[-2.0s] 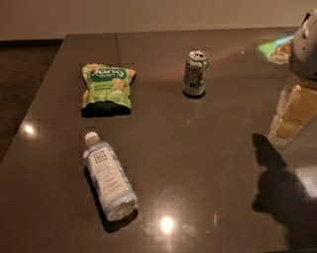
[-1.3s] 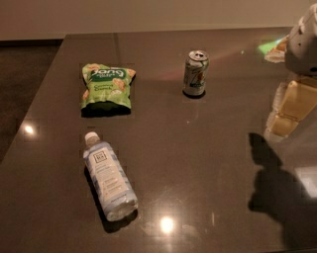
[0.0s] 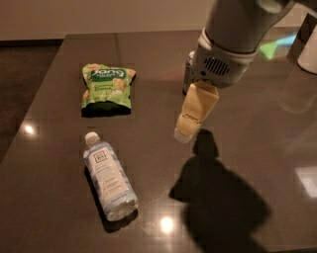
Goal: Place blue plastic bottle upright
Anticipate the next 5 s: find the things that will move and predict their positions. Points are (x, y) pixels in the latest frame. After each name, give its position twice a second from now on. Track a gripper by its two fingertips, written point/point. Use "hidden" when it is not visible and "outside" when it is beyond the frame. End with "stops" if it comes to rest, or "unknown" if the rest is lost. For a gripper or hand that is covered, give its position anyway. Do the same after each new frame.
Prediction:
robot gripper with yellow fingers: (182, 139)/(205, 67) (166, 141)/(199, 72) (154, 144)/(195, 80) (141, 149)/(191, 91) (128, 153)/(187, 101) (114, 157)/(183, 112) (97, 167)/(176, 126) (80, 177)/(165, 138) (62, 186)/(152, 147) (57, 189)/(143, 152) (61, 190)/(134, 157)

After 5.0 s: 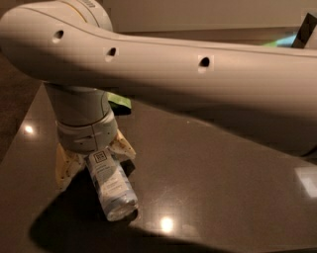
clear plastic bottle with blue label: (110, 178) (107, 176) (104, 169) (101, 154) (98, 139) (98, 127) (100, 116) (104, 112) (110, 114) (115, 116) (119, 120)
robot gripper with yellow fingers: (61, 190)/(134, 157) (81, 180)/(121, 162) (79, 173)/(116, 156) (75, 158)/(107, 142) (72, 141)/(100, 126) (74, 130)/(97, 115) (80, 121)/(98, 105) (86, 120)/(102, 101) (96, 125)/(108, 101) (102, 128)/(112, 102) (108, 133)/(115, 105)

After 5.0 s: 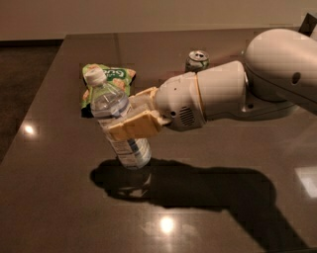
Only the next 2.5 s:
clear plastic bottle with blue label: (119, 120) (121, 123) (121, 123) (121, 124) (121, 127) (119, 132)
robot gripper with yellow fingers: (108, 133)/(115, 105) (111, 137)/(118, 106) (114, 138)/(119, 106) (116, 139)/(120, 106) (117, 142)/(121, 108) (124, 164)/(129, 97)

